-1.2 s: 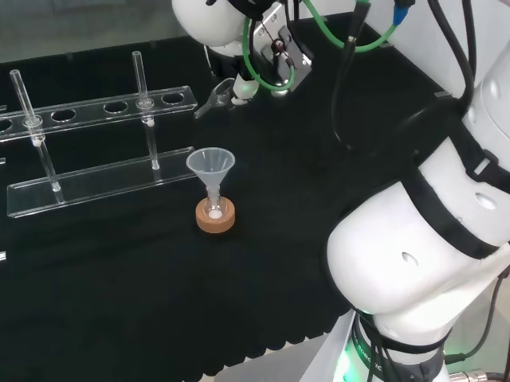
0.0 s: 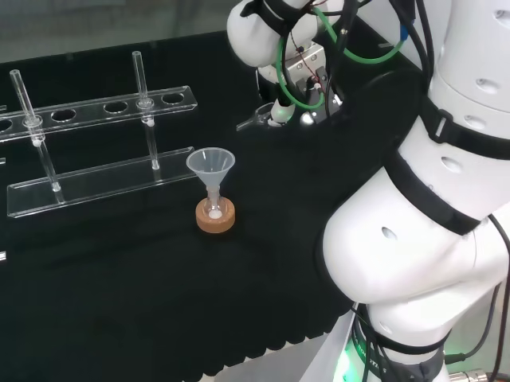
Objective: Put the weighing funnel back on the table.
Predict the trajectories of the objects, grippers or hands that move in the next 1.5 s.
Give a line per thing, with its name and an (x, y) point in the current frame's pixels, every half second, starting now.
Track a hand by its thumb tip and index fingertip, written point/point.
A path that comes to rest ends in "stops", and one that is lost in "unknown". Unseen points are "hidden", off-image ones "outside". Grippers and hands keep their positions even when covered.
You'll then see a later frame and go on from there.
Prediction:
clear glass weighing funnel: (260, 117) (274, 130) (294, 145) (299, 152)
five-fingered robot hand: (273, 123)/(269, 103) (285, 136)/(282, 116) (307, 151)/(302, 133) (305, 159)/(307, 138)

